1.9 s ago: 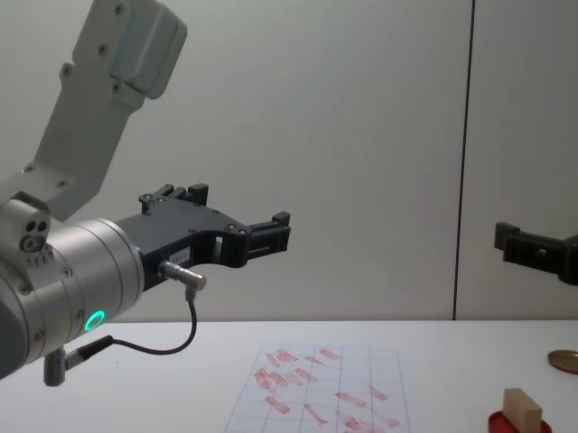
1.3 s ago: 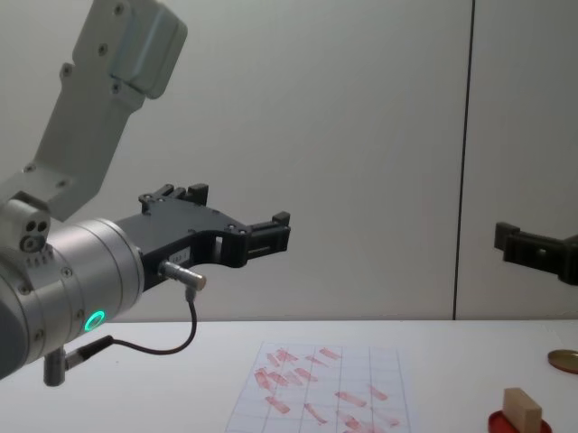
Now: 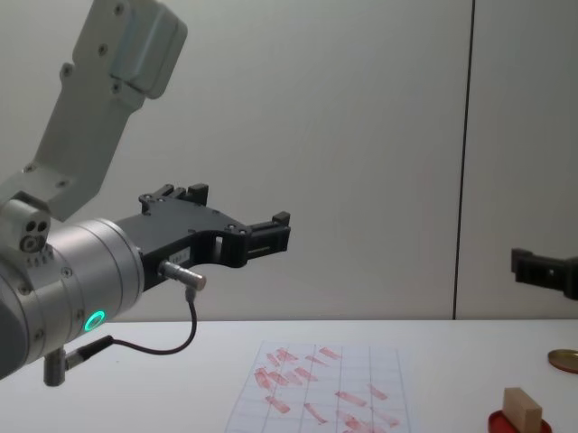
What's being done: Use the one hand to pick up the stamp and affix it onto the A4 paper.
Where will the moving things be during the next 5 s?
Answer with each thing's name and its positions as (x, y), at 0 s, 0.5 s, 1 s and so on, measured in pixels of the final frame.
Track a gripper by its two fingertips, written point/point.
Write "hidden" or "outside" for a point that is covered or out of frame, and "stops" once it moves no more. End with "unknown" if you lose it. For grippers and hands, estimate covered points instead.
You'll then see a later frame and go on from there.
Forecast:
wooden stamp block: (522, 411) (522, 411) (522, 411) (522, 411) (522, 411) (522, 410) (521, 403) (521, 395) (512, 375) (465, 317) (400, 335)
right gripper: (516, 260)/(576, 250) (523, 304)/(576, 293) (522, 339)/(576, 327) (519, 361)/(576, 349) (517, 384)/(576, 371) (515, 401)/(575, 388) (516, 396)/(562, 386) (516, 391)/(550, 383) (509, 373)/(531, 367) (463, 315)/(484, 308) (398, 332)/(418, 323)

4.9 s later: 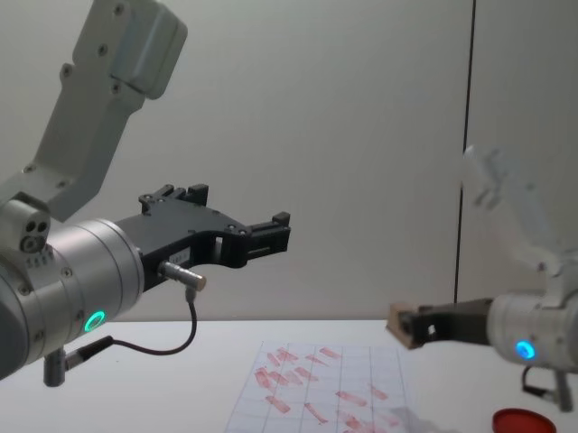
wooden stamp block: (405, 326) (381, 373) (374, 392) (367, 411) (366, 416) (368, 407) (378, 323) (417, 283) (476, 305) (517, 356) (530, 392)
right gripper: (403, 322)/(424, 314) (377, 370)/(397, 360) (369, 390)/(390, 380) (361, 410)/(382, 400) (360, 416)/(381, 407) (362, 409)/(383, 400) (372, 324)/(392, 318) (409, 281)/(429, 277) (466, 302)/(487, 298) (505, 352)/(528, 348) (510, 388)/(543, 381)

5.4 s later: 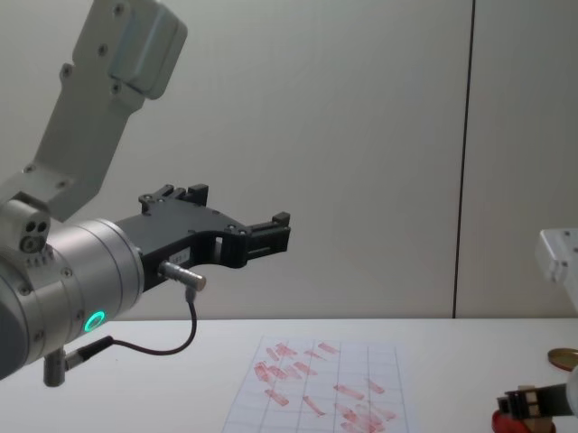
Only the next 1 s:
right gripper: (502, 405)/(548, 397) (484, 369)/(564, 361) (476, 302)/(564, 297)

